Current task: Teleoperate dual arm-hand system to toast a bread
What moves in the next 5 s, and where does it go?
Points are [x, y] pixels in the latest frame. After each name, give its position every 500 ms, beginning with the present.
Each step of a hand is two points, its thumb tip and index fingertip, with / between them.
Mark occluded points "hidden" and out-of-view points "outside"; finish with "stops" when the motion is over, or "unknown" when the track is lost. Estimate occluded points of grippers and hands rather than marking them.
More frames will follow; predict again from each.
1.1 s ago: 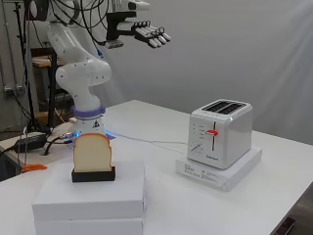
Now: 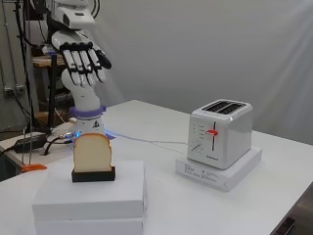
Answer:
slice of bread: [92, 156] [93, 156] [105, 149] [163, 112] [222, 75] [231, 90] [233, 93] [232, 103] [231, 111] stops
five-fingered robot hand: [109, 67]/[103, 82] [98, 110]/[97, 121] [100, 138]/[104, 145] [158, 105]/[163, 110] [215, 72]/[222, 76] [223, 86]/[230, 92] [225, 89]/[233, 96] [232, 84]/[244, 91] [233, 93]/[247, 101] [226, 111]/[241, 121] [219, 129]/[234, 141]

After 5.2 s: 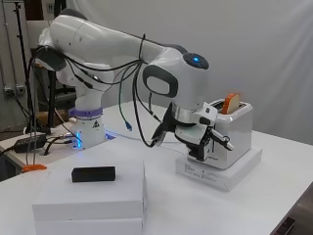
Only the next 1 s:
slice of bread: [231, 111] [232, 118] [232, 123]
five-fingered robot hand: [216, 136]/[232, 149] [224, 118]/[238, 129] [230, 104]/[242, 113]

